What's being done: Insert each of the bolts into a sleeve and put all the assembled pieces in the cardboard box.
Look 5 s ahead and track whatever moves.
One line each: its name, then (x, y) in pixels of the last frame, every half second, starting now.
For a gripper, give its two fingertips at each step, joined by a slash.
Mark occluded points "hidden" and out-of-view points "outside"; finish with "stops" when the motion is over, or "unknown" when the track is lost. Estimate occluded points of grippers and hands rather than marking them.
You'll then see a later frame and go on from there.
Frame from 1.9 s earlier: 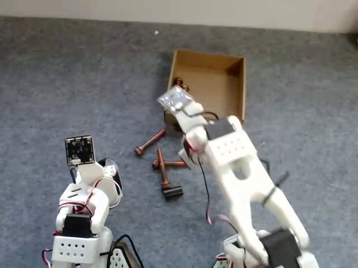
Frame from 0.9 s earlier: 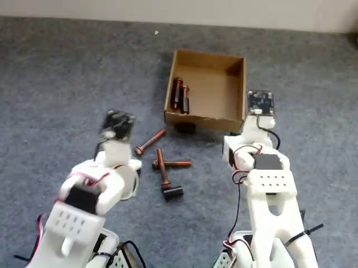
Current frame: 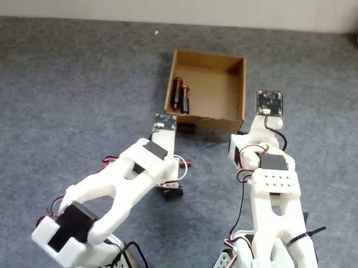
black sleeve: (242, 137) (242, 137) (242, 137) (242, 137) (242, 137) (242, 137) (242, 136) (242, 136) (242, 135) (243, 134) (232, 138)
left gripper: (152, 169)/(169, 172) (136, 165)/(150, 165) (120, 161)/(131, 157) (109, 158)/(117, 155) (106, 156)/(111, 161) (103, 155)/(104, 167) (103, 154)/(103, 170) (110, 157)/(110, 170) (116, 159)/(116, 169) (116, 151)/(117, 159) (122, 135)/(128, 142)
right gripper: (237, 137)/(248, 138) (237, 137)/(248, 138) (237, 137)/(248, 138) (237, 137)/(248, 138) (237, 137)/(248, 138) (237, 137)/(248, 138) (237, 137)/(248, 138) (237, 136)/(248, 137) (237, 135)/(248, 136) (238, 135)/(249, 135) (226, 139)/(238, 139)

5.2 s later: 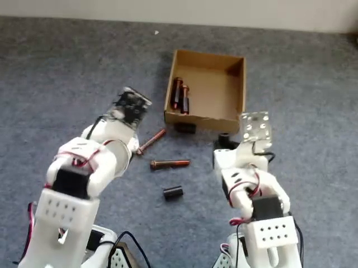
copper bolt: hidden hidden (187, 130) (187, 130) (188, 130) (188, 132) (190, 139) (197, 146) (204, 142) (209, 137) (208, 112)
black sleeve: (224, 140) (211, 147) (197, 154) (191, 156) (191, 158) (191, 158) (192, 155) (197, 148) (205, 143) (209, 137) (208, 112)
left gripper: (126, 130)/(135, 134) (149, 126)/(160, 131) (172, 123)/(184, 127) (182, 121)/(194, 126) (182, 122)/(194, 126) (182, 124)/(194, 128) (182, 129)/(197, 134) (174, 135)/(199, 145) (146, 139)/(177, 150) (107, 148)/(130, 153) (86, 155)/(103, 156)
right gripper: (218, 142)/(230, 141) (204, 148)/(216, 145) (191, 154)/(202, 149) (185, 156)/(196, 150) (185, 157)/(195, 151) (185, 157)/(195, 151) (186, 155)/(197, 148) (191, 150)/(204, 142) (198, 146)/(211, 137) (202, 139)/(214, 132) (201, 114)/(214, 109)

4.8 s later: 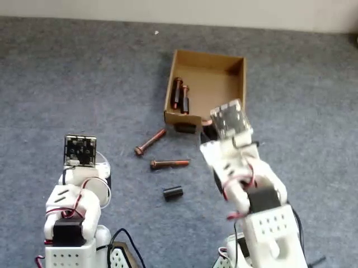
copper bolt: (211, 133) (209, 88) (209, 98) (210, 104) hidden hidden hidden hidden hidden hidden (202, 95)
black sleeve: (211, 133) (208, 88) (209, 100) (210, 107) hidden hidden hidden hidden hidden hidden (202, 96)
cardboard box: (206, 90) (206, 90) (206, 90) (206, 90) (206, 90) (206, 88) (207, 84) stops
copper bolt with black sleeve: (176, 93) (176, 93) (176, 93) (176, 93) hidden (177, 90) (178, 85) (178, 83) hidden (178, 83) (178, 83)
copper bolt with black sleeve: (185, 100) (185, 100) (185, 100) (185, 100) hidden hidden hidden (186, 90) hidden hidden (186, 90)
right gripper: (204, 135)/(216, 128) (201, 90)/(214, 86) (203, 99)/(217, 95) (196, 113)/(211, 107) (183, 128)/(197, 118) (181, 131)/(194, 119) (183, 128)/(194, 118) (187, 129)/(195, 122) (191, 129)/(200, 123) (196, 141)/(205, 136) (208, 150)/(218, 146)

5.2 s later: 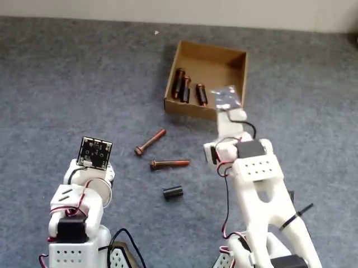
copper bolt: (169, 164) (169, 164) (169, 164) (169, 164) (169, 163) (169, 162) (171, 174) (173, 183) (173, 183) (171, 181) (167, 175)
left gripper: (89, 156)/(105, 159) (103, 153)/(119, 160) (123, 137)/(142, 140) (133, 141)/(153, 138) (140, 150)/(159, 144) (147, 159)/(164, 150) (154, 162)/(171, 153) (155, 165)/(173, 157) (158, 169)/(177, 170) (164, 171)/(179, 175) (167, 164)/(175, 167)
right gripper: (215, 152)/(225, 149) (229, 149)/(240, 147) (236, 146)/(246, 146) (242, 145)/(253, 145) (245, 144)/(256, 145) (249, 144)/(259, 146) stops

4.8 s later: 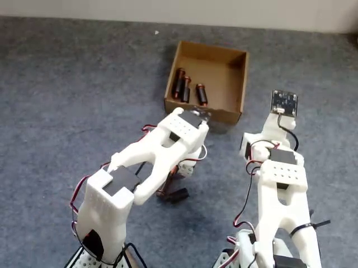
copper bolt: (168, 180) (152, 167) (126, 160) (121, 169) (118, 170) (117, 171) (117, 171) (117, 171) (116, 173) (117, 171) hidden
left gripper: (169, 171)/(177, 175) (148, 157)/(156, 157) (116, 155)/(124, 149) (110, 161)/(126, 147) (106, 157)/(124, 152) (101, 146)/(113, 155) (99, 147)/(104, 165) (104, 161)/(105, 181) (110, 167)/(110, 183) (117, 166)/(116, 177) (121, 153)/(124, 161)

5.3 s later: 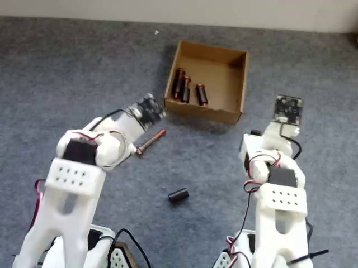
copper bolt: hidden (139, 112) (159, 104) (194, 123) (195, 124) (195, 125) (194, 124) (194, 128) (204, 145) (209, 145) (215, 134)
black sleeve: (256, 137) (231, 140) (201, 149) (196, 154) (196, 154) (196, 154) (194, 156) (196, 154) (204, 150) (209, 147) (214, 135)
left gripper: (122, 140)/(129, 147) (134, 108)/(145, 111) (153, 100)/(166, 101) (189, 118)/(200, 122) (189, 120)/(200, 123) (190, 121)/(201, 124) (189, 119)/(200, 122) (189, 123)/(200, 127) (191, 132)/(208, 144) (147, 130)/(174, 141) (81, 136)/(114, 137)
right gripper: (250, 137)/(261, 138) (223, 139)/(238, 139) (194, 149)/(207, 145) (190, 151)/(201, 145) (190, 152)/(201, 145) (190, 152)/(202, 145) (188, 154)/(200, 147) (190, 152)/(202, 145) (196, 147)/(210, 142) (201, 143)/(215, 139) (207, 131)/(222, 127)

